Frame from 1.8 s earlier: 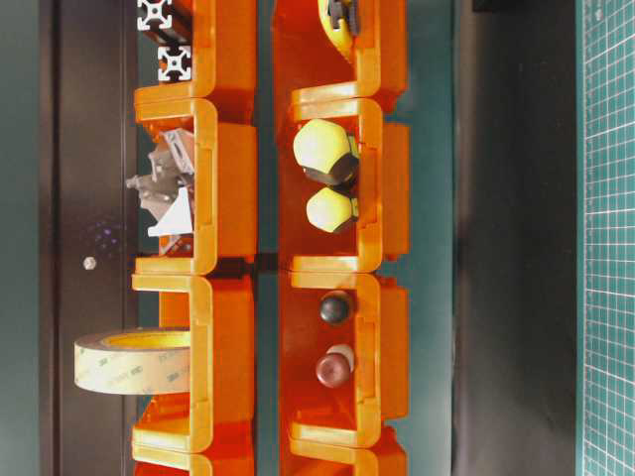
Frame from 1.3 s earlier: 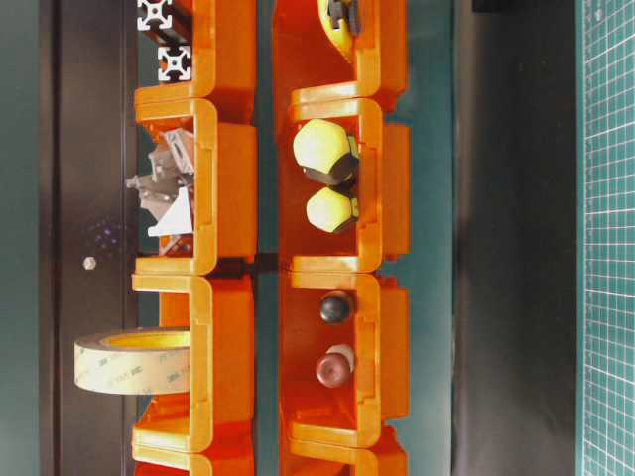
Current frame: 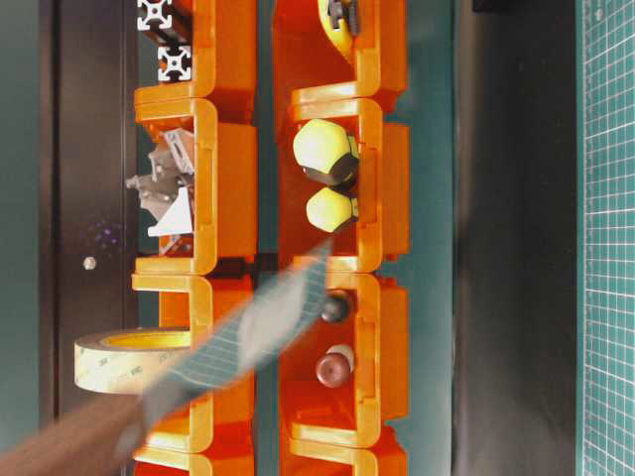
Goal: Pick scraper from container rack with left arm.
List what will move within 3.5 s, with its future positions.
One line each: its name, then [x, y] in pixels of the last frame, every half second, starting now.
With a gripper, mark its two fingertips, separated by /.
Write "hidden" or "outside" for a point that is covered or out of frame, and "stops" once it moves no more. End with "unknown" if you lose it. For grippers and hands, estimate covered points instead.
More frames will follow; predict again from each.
wooden-handled metal scraper: [167, 387] [361, 220] [437, 213] [457, 221] [533, 248] [558, 261] [589, 227] [619, 193]
black two-finger gripper: outside [233, 261]/[295, 275] [347, 232]/[402, 252] [355, 232]/[425, 259] [391, 252]/[512, 296] [454, 336]/[541, 331] outside outside

